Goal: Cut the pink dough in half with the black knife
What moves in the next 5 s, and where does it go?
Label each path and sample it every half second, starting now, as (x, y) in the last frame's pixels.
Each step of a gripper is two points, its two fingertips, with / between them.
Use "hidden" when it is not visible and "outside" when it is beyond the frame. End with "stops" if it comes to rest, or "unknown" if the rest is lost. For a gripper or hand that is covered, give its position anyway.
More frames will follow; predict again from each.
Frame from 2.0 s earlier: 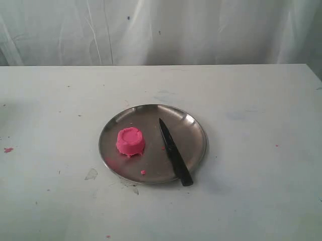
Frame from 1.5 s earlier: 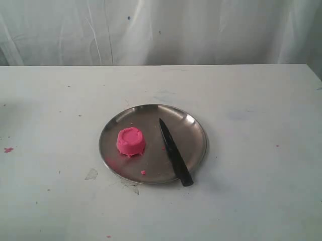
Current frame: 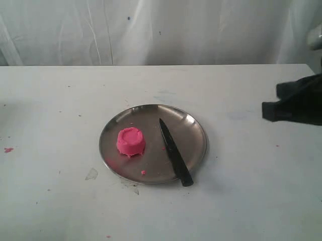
black knife: (175, 153) (175, 153) (175, 153) (175, 153) (174, 153) (173, 154) (170, 139) (168, 120) (165, 108) (165, 130) (159, 140)
robot's right gripper: (277, 93)/(277, 93) (204, 120)/(209, 121) (177, 145)/(190, 146) (172, 157)/(185, 157) (163, 163)/(176, 164) (169, 165)/(177, 166) (171, 166)/(176, 166) (177, 135)/(182, 134) (169, 125)/(176, 121) (175, 150)/(181, 144) (166, 156)/(172, 150)

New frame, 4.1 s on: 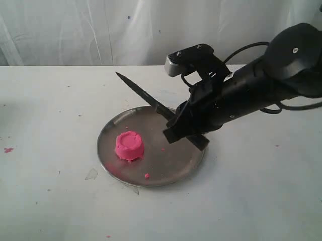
black knife: (164, 111) (165, 135) (157, 142) (153, 146) (152, 146) (151, 144) (152, 145) (152, 146) (151, 147) stops
robot's left gripper: outside outside outside outside outside outside (15, 121)/(16, 120) (102, 95)/(105, 94) (120, 108)/(121, 108) (113, 122)/(114, 122) (93, 98)/(94, 98)
robot's right gripper: (168, 130)/(175, 126) (173, 152)/(179, 146) (164, 157)/(170, 151) (156, 159)/(162, 153) (158, 159)/(164, 153) (157, 156)/(163, 151) (159, 158)/(164, 153) (159, 158)/(164, 153) (156, 161)/(161, 155) stops

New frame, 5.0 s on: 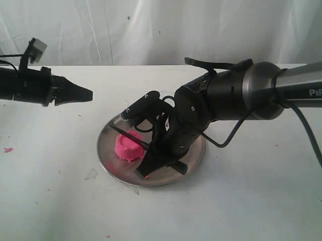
robot's left gripper: (93, 98)/(94, 98) (115, 119)/(116, 118) (116, 119)/(117, 119) (117, 125)/(118, 124) (117, 125)/(118, 125) (120, 127)/(121, 127) (121, 128)/(122, 128) (122, 127)/(123, 127) (122, 129)/(123, 129) stops
robot's right gripper: (156, 161)/(162, 156) (157, 162)/(162, 156) (153, 159)/(159, 154) (153, 162)/(159, 157) (153, 162)/(159, 157) (154, 163)/(159, 157) (155, 164)/(160, 158) (156, 169)/(161, 163) (155, 166)/(160, 161) (155, 168)/(160, 163) (155, 169)/(160, 164)

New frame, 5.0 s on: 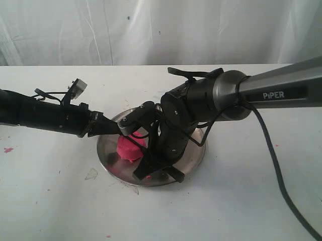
robot's left gripper: (122, 130)/(123, 130) (121, 131)/(122, 131) (122, 131)/(122, 131) (121, 132)/(121, 131) (120, 132)/(121, 132) (116, 119)/(116, 119) (118, 129)/(119, 128) (117, 131)/(118, 131) (117, 133)/(118, 133) stops
robot's right gripper: (155, 169)/(160, 164) (153, 163)/(159, 158) (154, 169)/(160, 164) (154, 167)/(159, 161) (154, 166)/(160, 161) (155, 166)/(160, 161) (155, 166)/(160, 161) (155, 166)/(160, 161) (155, 166)/(160, 161) (156, 170)/(161, 164) (155, 169)/(161, 164)

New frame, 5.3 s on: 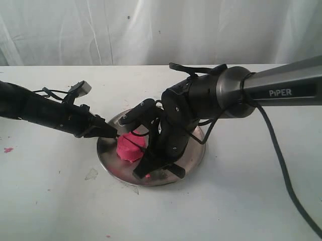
black knife: (150, 153) (150, 155) (152, 157) (158, 163) (158, 162) (153, 157) stops
pink dough: (131, 146) (131, 146) (131, 148) (132, 151) stops
robot's left gripper: (117, 134)/(118, 134) (117, 134)/(118, 134) (111, 113)/(112, 112) (111, 113)/(112, 113) (111, 113)/(112, 113) (111, 113)/(112, 113) (112, 114)/(113, 113) (116, 120)/(117, 120) (116, 125)/(117, 125) (118, 135)/(119, 135) (120, 140)/(120, 140)
robot's right gripper: (155, 168)/(161, 162) (156, 172)/(162, 167) (157, 172)/(163, 167) (170, 184)/(175, 178) (165, 175)/(170, 169) stops

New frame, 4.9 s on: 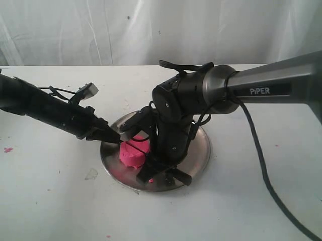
black knife: (153, 159) (154, 158) (154, 160) (155, 160) (157, 162) (161, 164) (166, 165) (170, 164) (169, 165) (165, 168) (159, 170)
robot's left gripper: (120, 140)/(120, 139) (120, 140)/(120, 140) (119, 140)/(120, 139) (119, 140)/(120, 139) (119, 140)/(120, 140) (115, 126)/(116, 125) (114, 124)/(115, 124) (112, 103)/(113, 103) (113, 103)/(114, 103) (112, 93)/(113, 93) (95, 83)/(97, 82)
robot's right gripper: (162, 175)/(167, 169) (163, 175)/(168, 169) (163, 177)/(168, 171) (164, 176)/(169, 171) (168, 179)/(172, 173) (171, 182)/(176, 176) (183, 188)/(188, 182) (185, 182)/(190, 176) (184, 183)/(188, 177) (178, 187)/(183, 181) (168, 192)/(173, 186)

